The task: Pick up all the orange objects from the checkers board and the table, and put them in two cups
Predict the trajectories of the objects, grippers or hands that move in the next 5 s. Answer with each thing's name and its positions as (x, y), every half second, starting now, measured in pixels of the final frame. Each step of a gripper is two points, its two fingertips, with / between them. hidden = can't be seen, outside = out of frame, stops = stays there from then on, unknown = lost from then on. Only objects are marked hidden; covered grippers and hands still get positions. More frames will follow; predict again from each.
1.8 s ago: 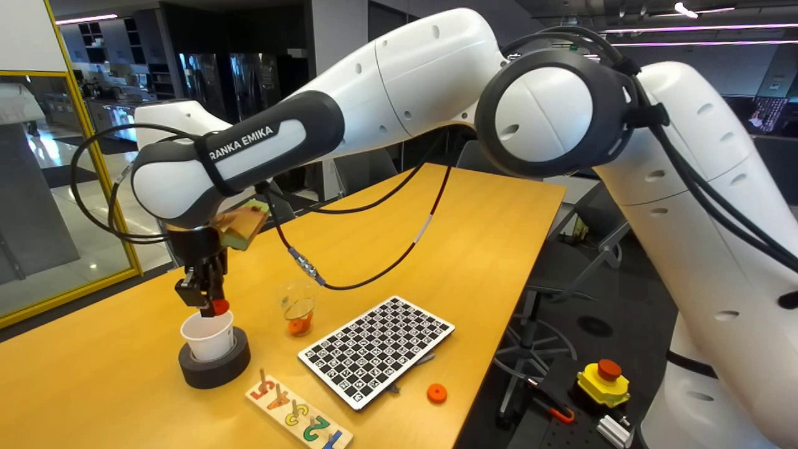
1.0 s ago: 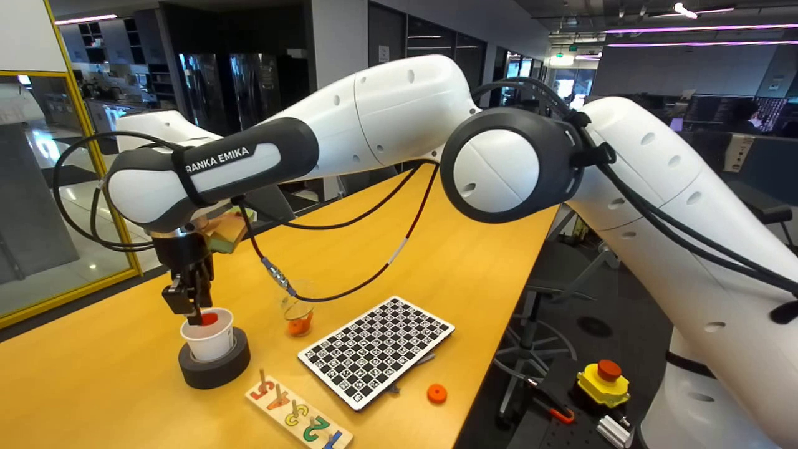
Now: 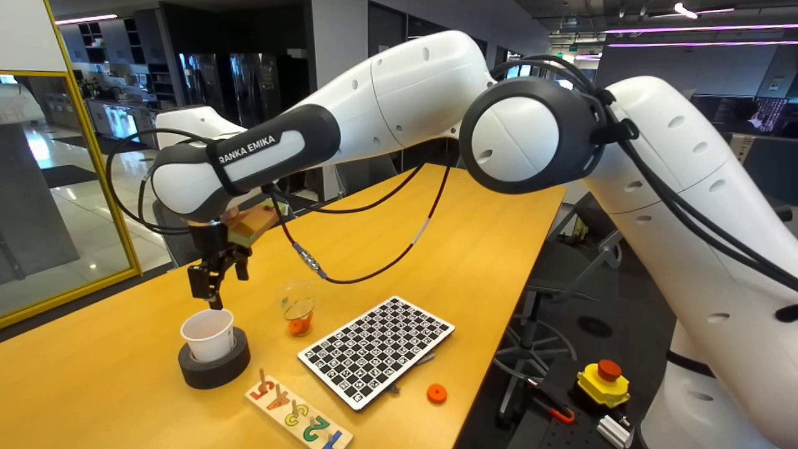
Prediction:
gripper: (243, 279)/(220, 306) (279, 289)/(251, 316) (323, 306)/(291, 333) (376, 333)/(349, 364) (437, 367)/(416, 401) (430, 353)/(404, 380) (449, 363)/(422, 390) (454, 374)/(427, 403) (453, 386)/(425, 414) (446, 381)/(416, 408) (446, 382)/(414, 409)

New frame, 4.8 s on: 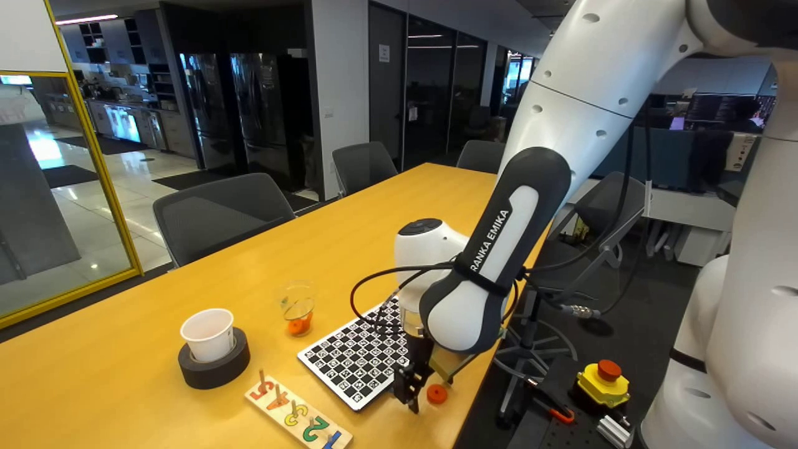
orange disc: (436, 393) (436, 393) (436, 393) (436, 393) (436, 393) (436, 393) (436, 390) (428, 359) (406, 312) (354, 279) (316, 271)
gripper: (446, 381)/(415, 409) (444, 380)/(412, 406) (445, 377)/(414, 400) (450, 376)/(421, 399) (453, 380)/(425, 403) (450, 385)/(426, 407) (443, 388)/(430, 399) (443, 362)/(431, 375) (411, 304)/(400, 317) (359, 270)/(349, 283) (320, 266)/(310, 277)

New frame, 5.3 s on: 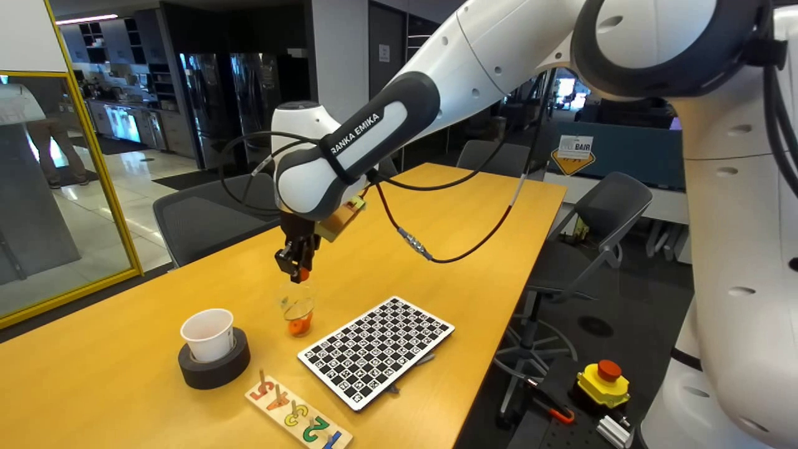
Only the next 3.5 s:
orange disc: (301, 273) (292, 278) (295, 300) (298, 321) stops
gripper: (307, 269)/(297, 280) (296, 274)/(287, 285) (300, 277)/(291, 287) (305, 270)/(287, 291) (322, 267)/(304, 292) (371, 267)/(356, 296) (413, 263)/(397, 291) (434, 259)/(413, 285)

